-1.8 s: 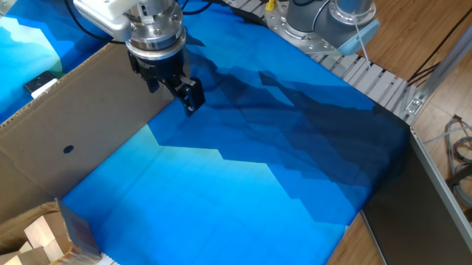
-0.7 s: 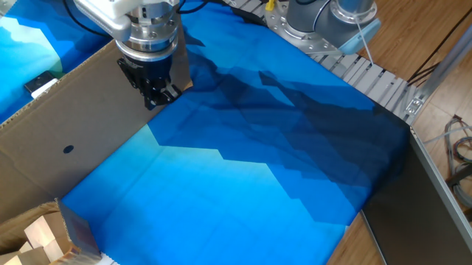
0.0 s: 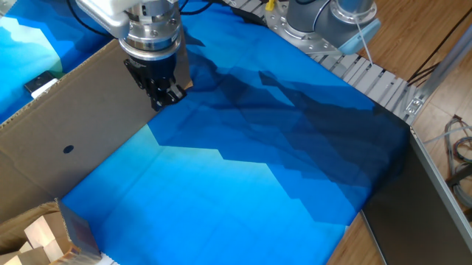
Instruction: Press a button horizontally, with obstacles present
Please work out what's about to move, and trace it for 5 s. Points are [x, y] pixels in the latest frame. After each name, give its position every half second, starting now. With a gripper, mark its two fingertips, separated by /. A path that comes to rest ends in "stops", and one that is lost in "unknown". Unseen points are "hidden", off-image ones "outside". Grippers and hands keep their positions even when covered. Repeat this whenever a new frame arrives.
gripper: [158, 105]/[158, 105] [162, 103]/[162, 102] [163, 105]/[162, 104] [161, 118]/[161, 117] [162, 118]/[162, 118] [172, 107]/[172, 106] [176, 105]/[176, 105] [170, 118]/[170, 118] [161, 122]/[161, 122] [171, 93]/[171, 92] [177, 72]/[177, 72]

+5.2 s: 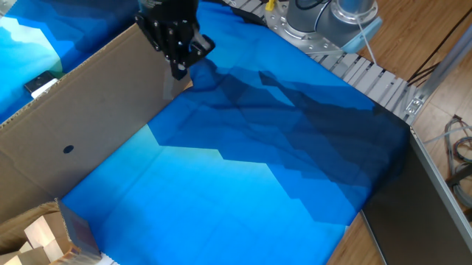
gripper: [181, 71]/[181, 71] [170, 69]/[170, 69] [152, 70]/[151, 70] [141, 49]/[141, 48] [103, 2]/[102, 2] outside [69, 6]/[68, 6] [76, 6]/[76, 6] [74, 6]/[74, 6] [59, 22]/[59, 22] [51, 56]/[51, 56]

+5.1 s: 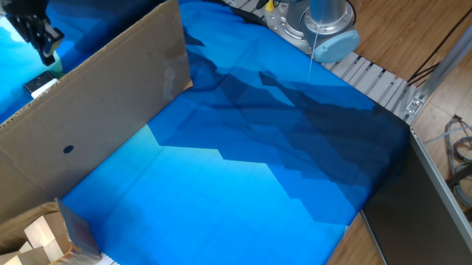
gripper: [50, 63]/[50, 63] [54, 60]/[53, 60] [57, 54]/[57, 53] [57, 61]/[56, 61] [56, 87]/[56, 87] [59, 105]/[59, 104] [60, 113]/[60, 113] [60, 117]/[60, 117] [63, 117]/[62, 116] [65, 114]/[65, 113] [66, 111]/[66, 111]

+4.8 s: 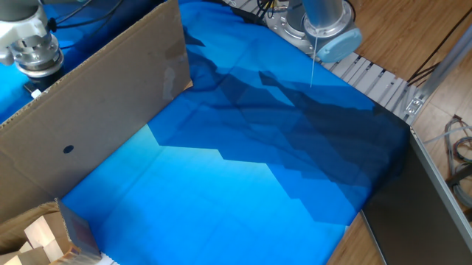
brown cardboard panel: [90, 116] [90, 116] [90, 116] [90, 116] [93, 119] [97, 125] stops
gripper: [67, 112]/[66, 112] [64, 109]/[64, 109] [61, 107]/[61, 107] [56, 107]/[55, 106] [79, 123]/[79, 123] [78, 109]/[78, 109] [64, 73]/[63, 73] [60, 63]/[60, 63] [48, 81]/[48, 80] [40, 84]/[40, 84] [48, 55]/[48, 55]

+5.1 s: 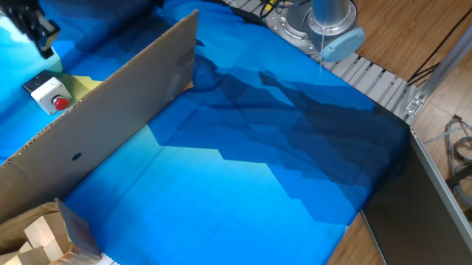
gripper: [48, 55]/[48, 54] [67, 50]/[66, 50] [74, 49]/[73, 49] [81, 57]/[81, 57] [102, 55]/[102, 55] [126, 70]/[125, 69] [147, 106]/[146, 105] [148, 142]/[148, 141] [145, 157]/[145, 156] [151, 147]/[151, 147] [162, 144]/[162, 143]

